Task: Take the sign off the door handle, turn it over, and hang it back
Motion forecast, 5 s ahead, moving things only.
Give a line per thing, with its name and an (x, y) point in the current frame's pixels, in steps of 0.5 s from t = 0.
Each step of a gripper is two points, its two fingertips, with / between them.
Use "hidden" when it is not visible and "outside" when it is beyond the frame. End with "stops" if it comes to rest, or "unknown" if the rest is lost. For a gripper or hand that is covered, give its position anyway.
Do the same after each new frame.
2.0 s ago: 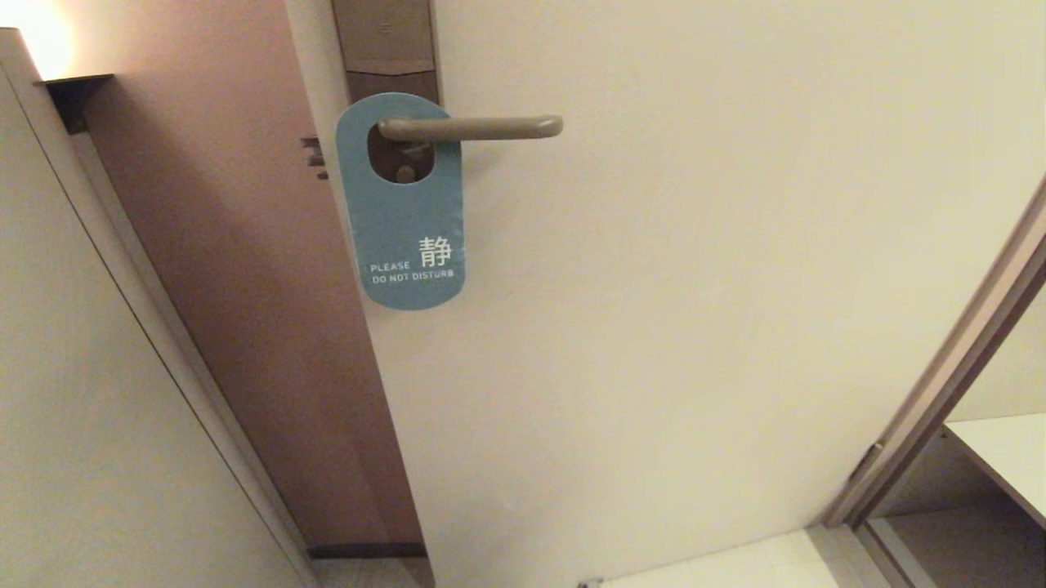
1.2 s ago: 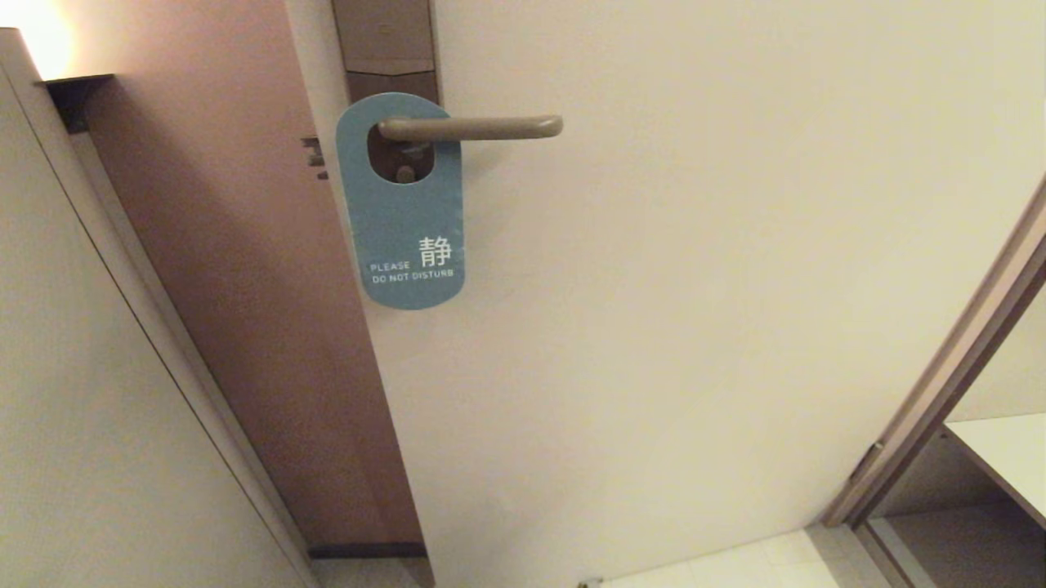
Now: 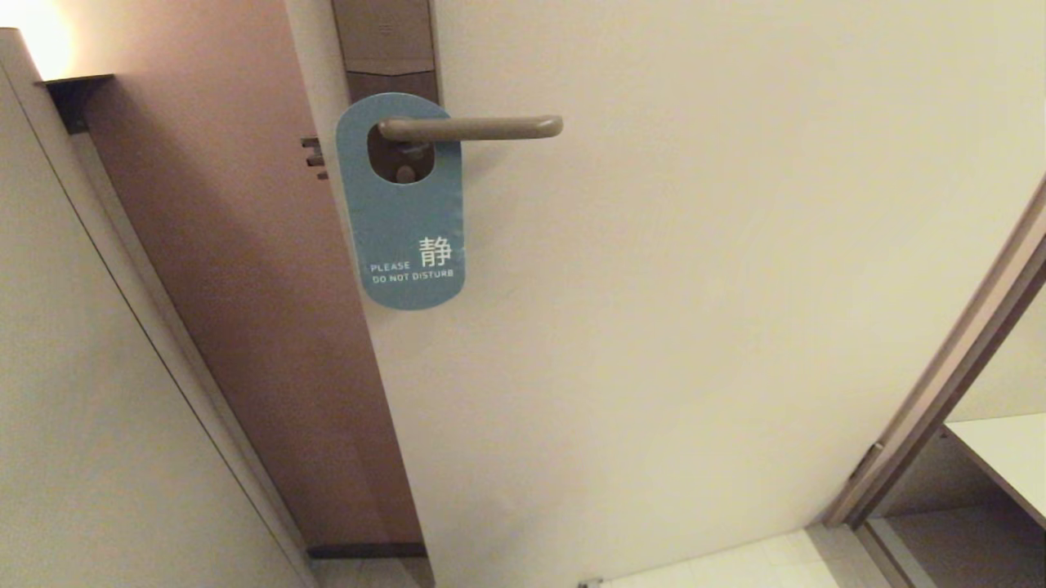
robot's left gripper: outside (69, 401)/(71, 402) (211, 355)/(213, 356) (258, 336)/(259, 337) (281, 298)/(282, 299) (307, 267)/(310, 273) (316, 257)/(327, 287) (330, 245)/(338, 283) (356, 238)/(364, 276) (379, 235)/(387, 275) (395, 226)/(405, 263)

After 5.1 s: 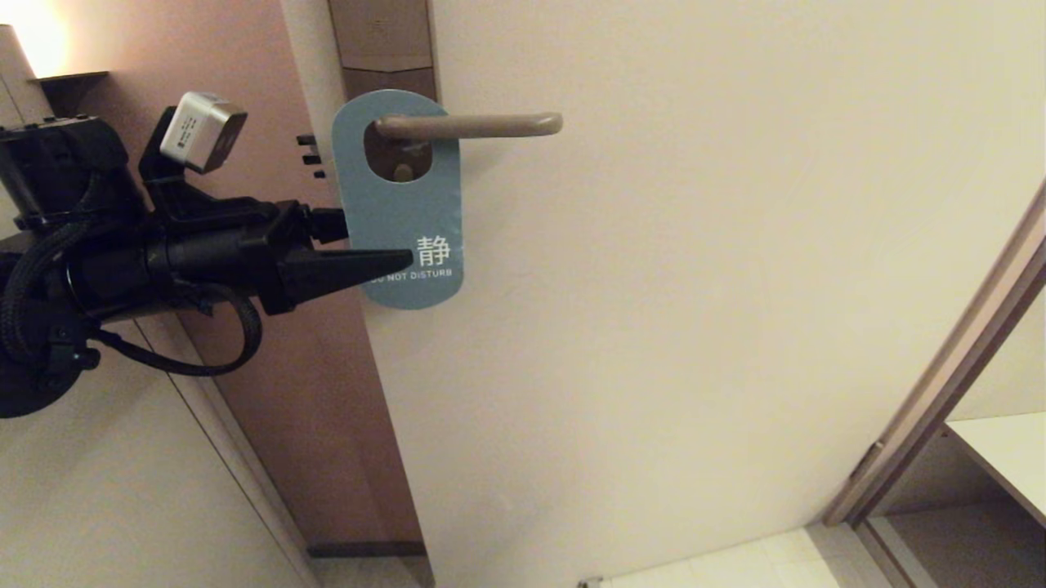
blue do-not-disturb sign: (404, 206) (404, 206) (404, 206) (404, 206) (404, 214) (393, 206) (378, 200) (391, 201) (408, 204) (423, 205) (419, 202)
robot's left gripper: (398, 223)/(408, 260) (415, 226)/(426, 264) (426, 229)/(437, 270) (428, 228)/(439, 272) (431, 239)/(433, 252) (427, 237)/(427, 239) (413, 228)/(413, 229) (421, 230)/(422, 231) (439, 235)/(441, 236) (446, 237)/(449, 238) (433, 230)/(436, 232)

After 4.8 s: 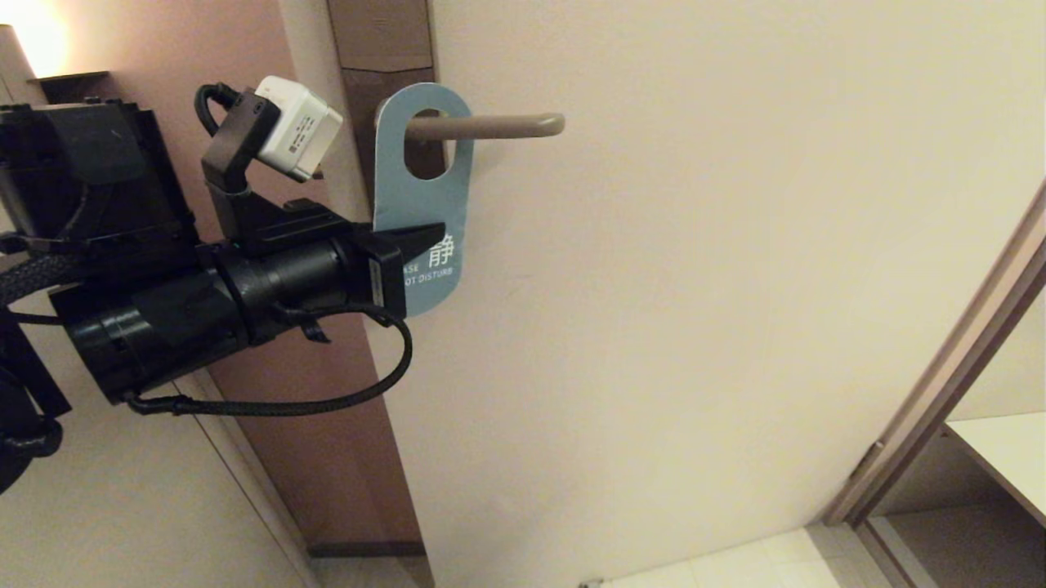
blue do-not-disturb sign: (420, 199) (420, 204) (448, 183) (463, 184) (478, 185) (497, 187) (531, 190) (565, 193) (633, 198) (735, 270) (655, 342)
robot's left gripper: (438, 231)/(441, 232) (440, 239)/(443, 240) (457, 211)/(460, 213) (474, 223)/(477, 224) (467, 218)/(470, 219) (498, 215)/(501, 216) (531, 214)/(534, 215) (548, 210)/(551, 211) (626, 219)/(629, 220) (735, 326)/(739, 328) (677, 426)/(680, 430)

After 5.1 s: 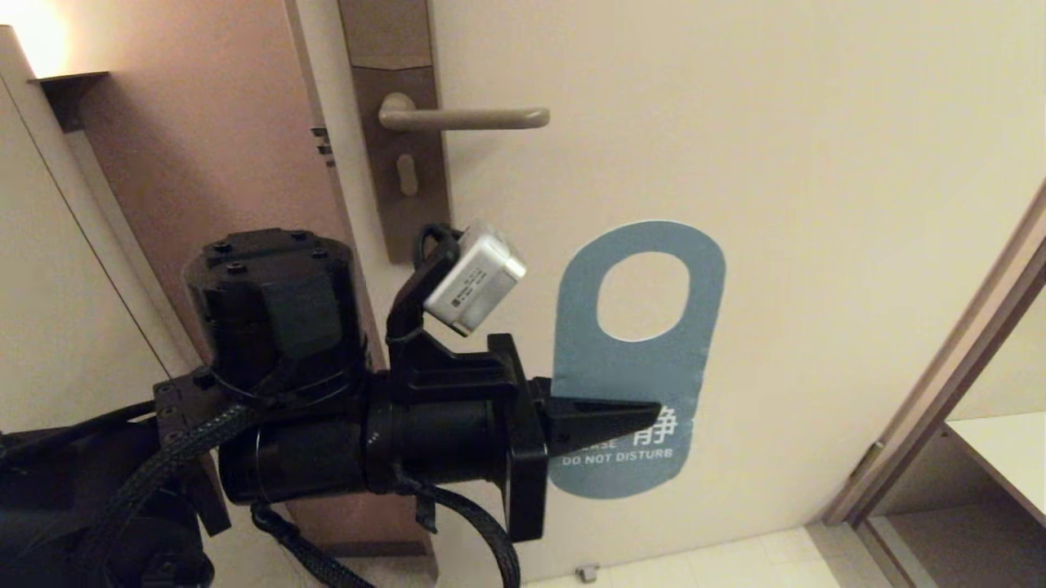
blue do-not-disturb sign: (634, 361) (608, 330) (601, 297) (627, 259) (651, 273) (682, 270) (701, 280) (717, 286) (723, 280) (729, 272) (733, 265)
robot's left gripper: (652, 410)/(655, 413) (628, 381)/(630, 384) (622, 358)/(624, 361) (654, 320)/(656, 323) (676, 333)/(678, 335) (696, 328)/(698, 331) (716, 341)/(719, 344) (733, 353)/(735, 356) (738, 343)/(740, 346) (741, 332)/(743, 335) (746, 326)/(748, 329)
robot's right gripper: outside outside outside (958, 472)/(957, 469) (870, 519)/(866, 512) (818, 540)/(769, 445) (777, 517)/(727, 404) (734, 472)/(694, 366) (724, 460)/(683, 352) (714, 453)/(673, 344) (713, 454)/(673, 344)

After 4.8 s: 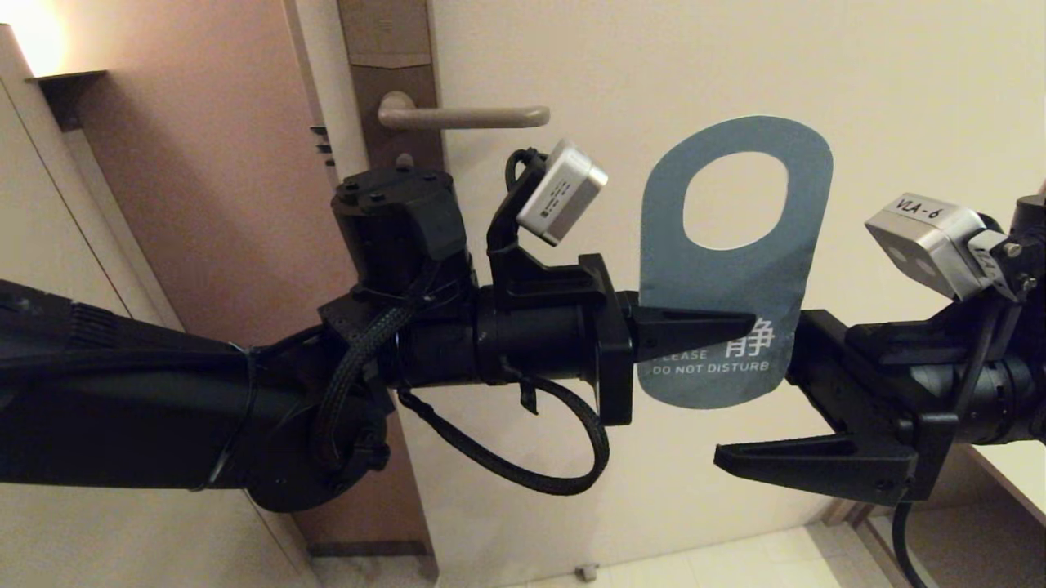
blue do-not-disturb sign: (732, 263) (735, 268) (747, 272) (764, 284) (777, 296) (769, 311) (776, 321) (796, 316) (814, 333) (835, 349) (836, 352)
robot's left gripper: (745, 324)/(748, 327) (746, 329)/(749, 331) (760, 334)/(762, 337) (776, 344)/(778, 347) (790, 356)/(793, 359) (788, 356)/(806, 377) (762, 337)/(832, 415) (730, 343)/(817, 453) (670, 351)/(751, 474) (627, 385)/(664, 465) (537, 374)/(538, 376)
robot's right gripper: (713, 453)/(673, 343) (717, 460)/(674, 348) (743, 492)/(675, 363) (731, 465)/(683, 375) (705, 417)/(703, 414) (705, 426)/(702, 423) (708, 437)/(706, 434) (729, 423)/(727, 420) (746, 440)/(745, 436) (761, 452)/(759, 448) (763, 441)/(762, 438)

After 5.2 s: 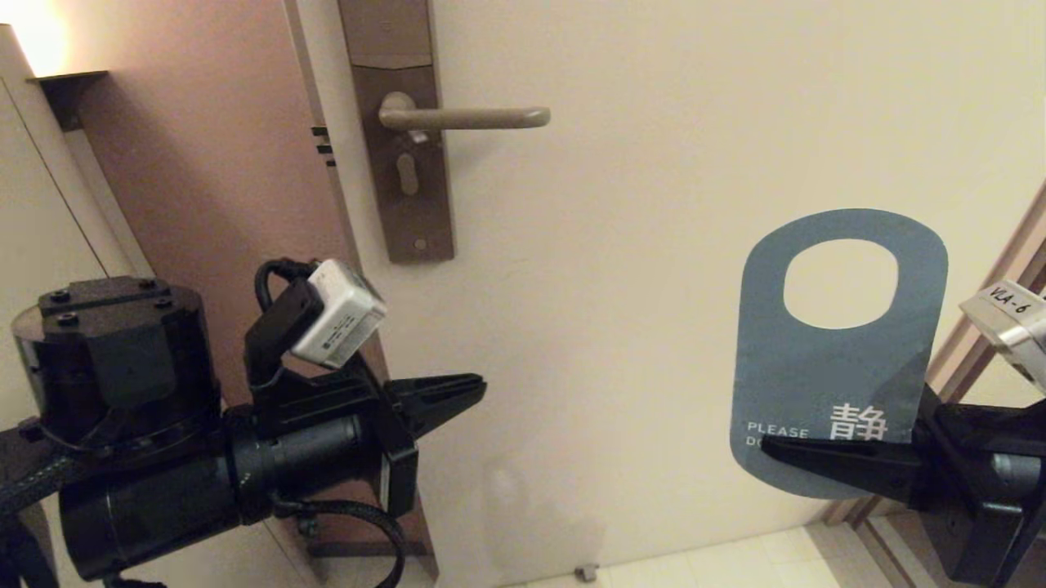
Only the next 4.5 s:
blue do-not-disturb sign: (835, 353) (832, 347) (836, 341) (843, 331) (853, 319) (864, 303) (877, 291) (888, 272) (902, 243) (907, 219)
robot's left gripper: (478, 386)/(480, 387) (341, 429)/(343, 430) (221, 461)/(223, 461) (135, 536)/(137, 537) outside outside outside stops
robot's right gripper: (763, 438)/(763, 435) (765, 422)/(765, 419) (773, 411)/(774, 409) (780, 398)/(781, 396) (789, 385)/(790, 383) (795, 370)/(796, 368) (801, 360)/(802, 358) (811, 337)/(812, 335) (822, 306)/(824, 305) (825, 271)/(827, 271)

